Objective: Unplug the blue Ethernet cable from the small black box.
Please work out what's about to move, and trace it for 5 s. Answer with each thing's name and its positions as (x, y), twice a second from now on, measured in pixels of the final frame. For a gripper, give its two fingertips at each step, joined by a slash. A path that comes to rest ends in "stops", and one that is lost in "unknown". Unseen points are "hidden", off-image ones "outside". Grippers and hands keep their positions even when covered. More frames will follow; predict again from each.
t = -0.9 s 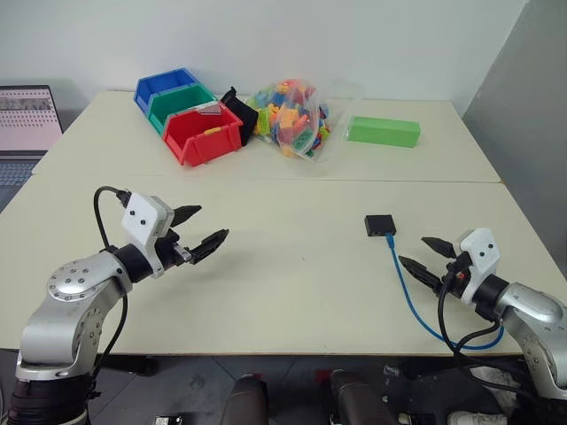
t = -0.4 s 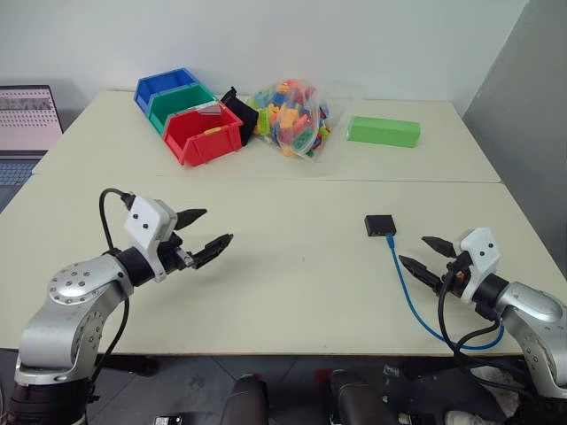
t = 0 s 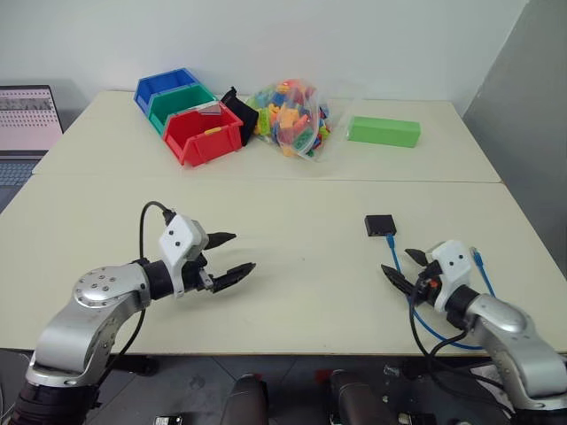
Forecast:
small black box: (380, 225) (380, 225) (380, 225) (334, 233) (281, 252) (275, 259) (271, 261) (269, 272) (269, 276) (269, 278) (269, 285)
blue Ethernet cable: (447, 297) (447, 297) (448, 298) (427, 289) (406, 275) (402, 274) (400, 274) (399, 281) (399, 283) (399, 284) (399, 288)
left gripper: (237, 236)/(256, 264) (262, 241)/(276, 275) (265, 243)/(279, 277) (264, 243)/(278, 270) (269, 248)/(276, 269) (273, 249)/(278, 264) (271, 255)/(275, 264) (270, 265)/(272, 276) (271, 268)/(272, 281) (271, 270)/(272, 283) (272, 279)/(272, 291)
right gripper: (405, 250)/(381, 265) (400, 252)/(371, 260) (395, 241)/(384, 243) (353, 237)/(348, 243) (303, 237)/(304, 247) (296, 240)/(297, 251) (294, 240)/(295, 255) (297, 244)/(295, 274) (292, 256)/(289, 279) (289, 263)/(286, 283) (290, 274)/(287, 285)

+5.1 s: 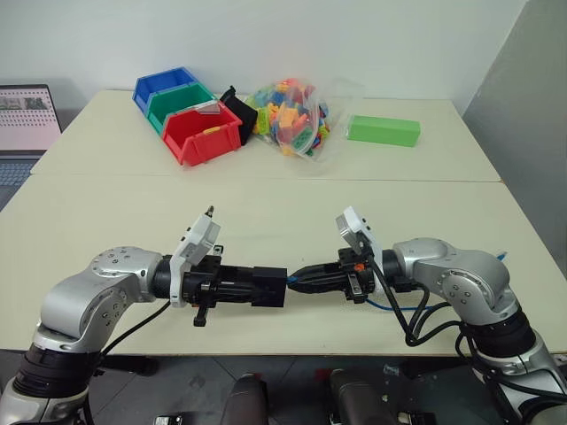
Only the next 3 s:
small black box: (269, 287) (245, 259) (246, 241) (194, 202) (179, 204) (177, 207) (175, 208)
blue Ethernet cable: (400, 289) (411, 273) (434, 256) stops
left gripper: (272, 281)/(272, 292) (245, 251)/(249, 263) (245, 235)/(250, 244) (192, 197)/(202, 203) (169, 205)/(185, 214) (153, 218)/(177, 235) (144, 227)/(172, 247)
right gripper: (290, 276)/(287, 285) (322, 231)/(319, 236) (363, 200)/(356, 204) (300, 193)/(285, 224) (307, 196)/(291, 231) (342, 206)/(326, 237) (363, 212)/(346, 241)

